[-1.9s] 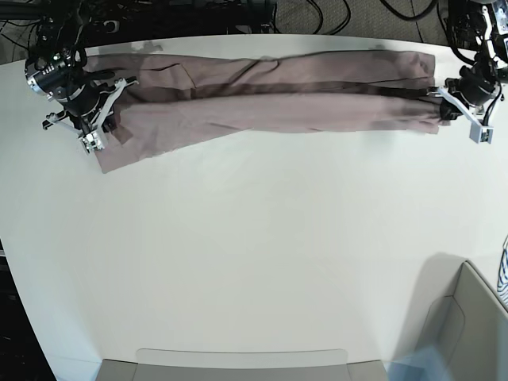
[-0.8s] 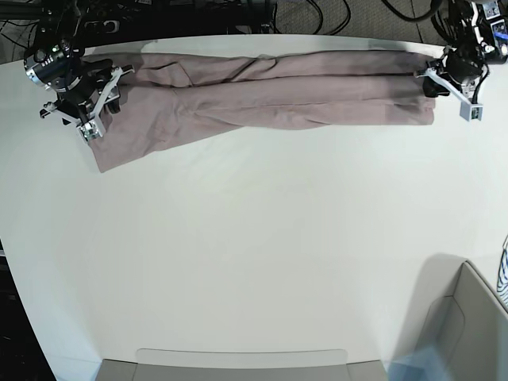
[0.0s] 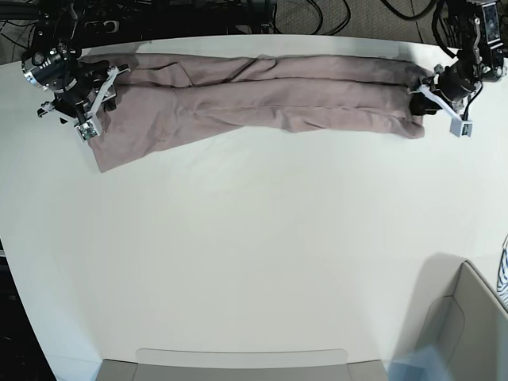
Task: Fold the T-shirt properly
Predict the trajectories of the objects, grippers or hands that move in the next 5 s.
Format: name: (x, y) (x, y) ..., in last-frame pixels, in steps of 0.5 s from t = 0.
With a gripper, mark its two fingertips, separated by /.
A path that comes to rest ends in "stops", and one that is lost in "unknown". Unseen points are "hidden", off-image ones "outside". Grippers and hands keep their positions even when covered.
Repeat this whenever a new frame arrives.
mauve T-shirt: (245, 98) (242, 100) (271, 101) (257, 102) (242, 103) (233, 104) (230, 105) (230, 105) (230, 106) (230, 106) (237, 103)
robot's left gripper: (403, 86)/(394, 86) (409, 94)/(408, 94) (454, 103)/(452, 103) (424, 105)/(422, 104) (350, 106)/(348, 105) (296, 115)/(294, 115) (282, 112)/(279, 112) (284, 113)/(276, 111) (304, 102)/(301, 101) (309, 100)/(308, 100) (309, 93)/(308, 93)
robot's right gripper: (111, 109)/(93, 117) (109, 111)/(92, 118) (113, 111)/(95, 118) (115, 114)/(97, 122) (115, 113)/(97, 121) (116, 113)/(98, 121) (115, 112)/(97, 120) (119, 113)/(101, 120) (95, 118)/(79, 122) (109, 104)/(96, 106) (152, 117)/(140, 119)

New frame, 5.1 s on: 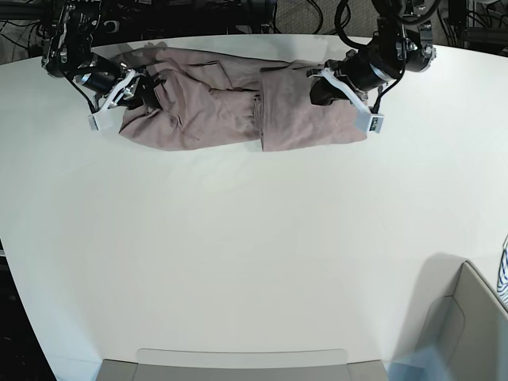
mauve T-shirt: (238, 102) (239, 103) (232, 109) (227, 112) (230, 112) (238, 110) stops
robot's left gripper: (309, 95)/(308, 95) (310, 87)/(309, 87) (320, 78)/(319, 77) (362, 87)/(361, 87) (362, 88)/(362, 88) (363, 88)/(362, 87) (362, 87)/(361, 87) stops
robot's right gripper: (163, 106)/(152, 109) (154, 117)/(152, 117) (98, 148)/(96, 148) (163, 147)/(161, 148) (261, 130)/(259, 131) (295, 103)/(280, 117) (264, 126)/(247, 139) (223, 136)/(222, 137) (303, 75)/(302, 76) (309, 69)/(297, 86) (263, 115)/(257, 121)

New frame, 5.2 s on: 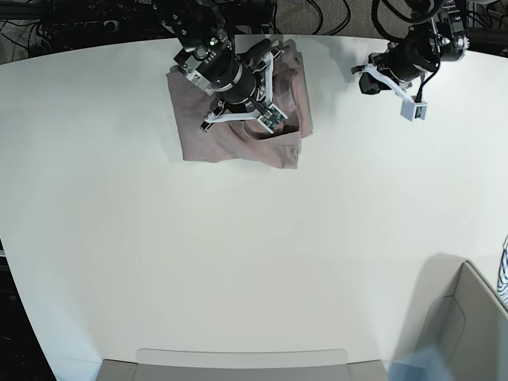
mauve T-shirt: (240, 109) (241, 108) (242, 108) (243, 107) (243, 107) (247, 111) (270, 131) (293, 152) (298, 156) (310, 168) (313, 171)
robot's left gripper: (361, 84)/(360, 84) (361, 83)/(360, 83) (361, 83)/(360, 83) (361, 84)/(360, 84) (311, 100)/(311, 100) (270, 85)/(269, 84) (326, 124)/(325, 124) (340, 134)/(340, 133) (314, 97)/(313, 96) (361, 163)/(361, 162) (284, 151)/(284, 151)
robot's right gripper: (262, 112)/(261, 113) (310, 131)/(309, 133) (273, 134)/(272, 135) (319, 151)/(318, 152) (179, 146)/(177, 146) (177, 103)/(176, 104) (235, 142)/(234, 143) (220, 188)/(219, 188) (211, 205)/(210, 206) (243, 135)/(242, 136) (141, 138)/(140, 139)

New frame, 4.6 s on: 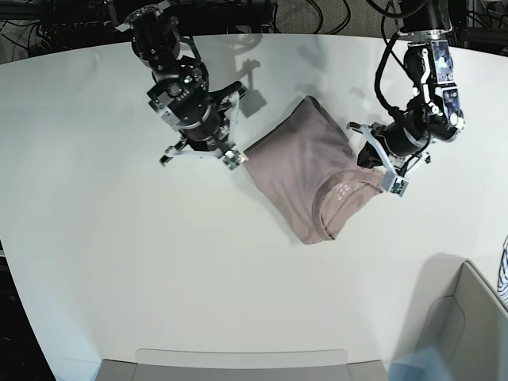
mauve T-shirt: (313, 171) (313, 171) (313, 172) (314, 172) (321, 182) (332, 196) (336, 196) (348, 196) (359, 197) stops
robot's left gripper: (357, 160)/(357, 160) (269, 132)/(268, 131) (332, 145)/(331, 145) (284, 120)/(283, 119) (323, 142)/(323, 142) (335, 171)/(335, 171) (307, 175)/(307, 175) (346, 177)/(345, 177) (414, 92)/(414, 92) outside outside
robot's right gripper: (219, 146)/(218, 147) (138, 136)/(137, 136) (138, 130)/(137, 130) (146, 129)/(145, 129) (141, 128)/(140, 128) (144, 129)/(143, 129) (148, 120)/(147, 120) (168, 121)/(167, 121) (177, 40)/(176, 41) outside outside

